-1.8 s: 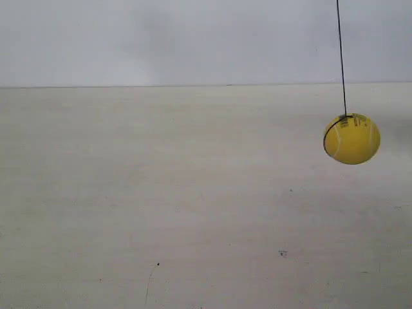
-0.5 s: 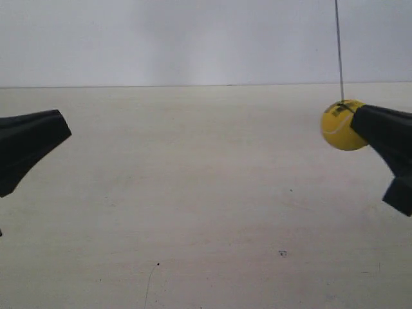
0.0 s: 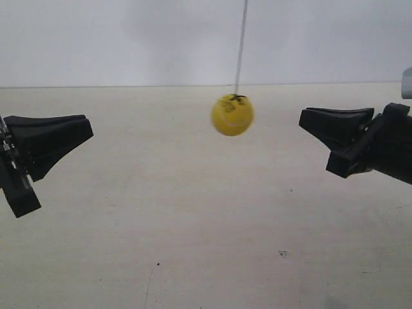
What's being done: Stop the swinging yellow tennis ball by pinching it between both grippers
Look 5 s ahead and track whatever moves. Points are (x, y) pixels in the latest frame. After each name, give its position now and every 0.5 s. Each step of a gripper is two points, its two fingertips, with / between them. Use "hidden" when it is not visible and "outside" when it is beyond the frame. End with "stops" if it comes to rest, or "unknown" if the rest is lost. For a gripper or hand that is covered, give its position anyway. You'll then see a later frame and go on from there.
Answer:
yellow tennis ball: (232, 115) (235, 180) (220, 152) (237, 123) (249, 119) (236, 129) (233, 133) (256, 122) (231, 136) (216, 149) (231, 141)
robot's left gripper: (86, 124)/(88, 125) (156, 129)/(157, 131) (171, 147)/(173, 150) (172, 148)/(173, 151) (174, 151)/(175, 154) (174, 151)/(175, 153) (175, 150)/(176, 152) (175, 150)/(177, 152) (175, 150)/(177, 153) (183, 150)/(185, 153) (187, 150)/(188, 153)
robot's right gripper: (305, 117)/(305, 117) (245, 145)/(245, 145) (246, 161)/(246, 161) (238, 158)/(238, 158) (265, 147)/(265, 147) (259, 149)/(259, 149) (227, 157)/(227, 157) (253, 148)/(253, 148) (265, 135)/(265, 135) (245, 145)/(245, 145) (243, 146)/(243, 146)

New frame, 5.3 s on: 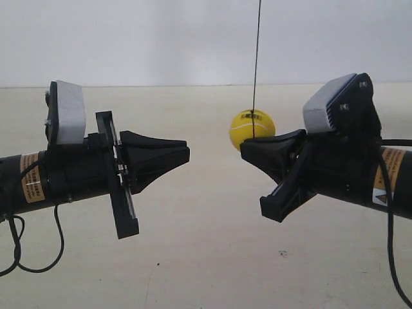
yellow tennis ball: (252, 131) (270, 135) (245, 135) (251, 134) (254, 133) (246, 140) (241, 151) (237, 162) (234, 173) (234, 174) (232, 171)
robot's left gripper: (187, 150)/(188, 153) (187, 152)/(188, 154) (203, 162)/(204, 165) (206, 158)/(207, 161) (206, 158)/(207, 161) (206, 159)/(207, 162) (206, 158)/(207, 161) (206, 158)/(207, 161) (215, 170)/(216, 173) (214, 170)/(215, 173) (219, 168)/(220, 171)
robot's right gripper: (245, 148)/(245, 148) (250, 146)/(250, 146) (250, 146)/(250, 146) (250, 147)/(250, 147) (264, 150)/(264, 150) (265, 144)/(265, 144) (250, 153)/(250, 153) (261, 152)/(261, 152) (258, 162)/(258, 162) (257, 164)/(257, 164) (251, 164)/(251, 164)

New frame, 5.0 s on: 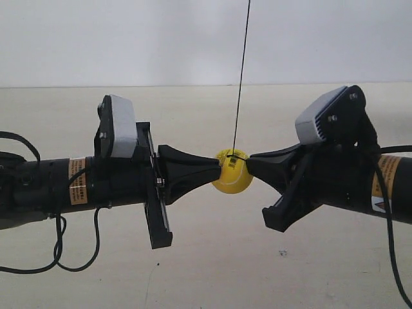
yellow tennis ball: (232, 171) (244, 177) (240, 174) (240, 177) (242, 187) (241, 189) (240, 187) (246, 185) (247, 187) (248, 189) (248, 192)
robot's left gripper: (219, 168)/(220, 171) (198, 140)/(200, 144) (201, 165)/(202, 168) (202, 165)/(203, 168) (207, 169)/(208, 172) (213, 179)/(214, 182) (213, 182)/(214, 185) (215, 185)/(216, 188) (224, 190)/(225, 194) (221, 188)/(222, 191) (227, 194)/(228, 198)
robot's right gripper: (251, 164)/(251, 164) (290, 135)/(290, 135) (274, 163)/(274, 163) (270, 162)/(270, 162) (264, 172)/(264, 172) (268, 174)/(268, 174) (264, 179)/(264, 179) (264, 179)/(264, 179) (269, 178)/(269, 178) stops

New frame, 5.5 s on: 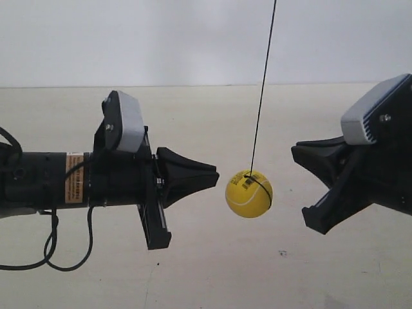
yellow tennis ball: (249, 194) (257, 207) (251, 205) (253, 208) (255, 216) (254, 217) (257, 221) (254, 223) (255, 224) (259, 229) (254, 224)
robot's left gripper: (216, 176)/(217, 179) (176, 140)/(178, 143) (70, 79)/(73, 82) outside outside outside outside outside outside outside outside
robot's right gripper: (298, 151)/(298, 151) (318, 134)/(318, 134) (399, 105)/(399, 105) outside outside stops

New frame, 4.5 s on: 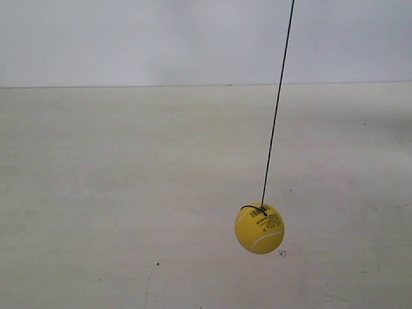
yellow tennis ball: (259, 229) (254, 224) (259, 234) (253, 223) (257, 221) (257, 233) (253, 222) (261, 232) (257, 241) (261, 223) (264, 240)

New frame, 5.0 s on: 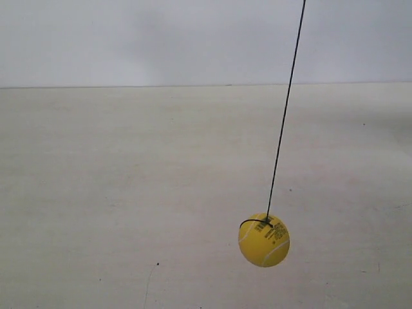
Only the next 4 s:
yellow tennis ball: (264, 240) (261, 243) (264, 243) (267, 244) (270, 242) (269, 235) (268, 227) (265, 230) (261, 234)

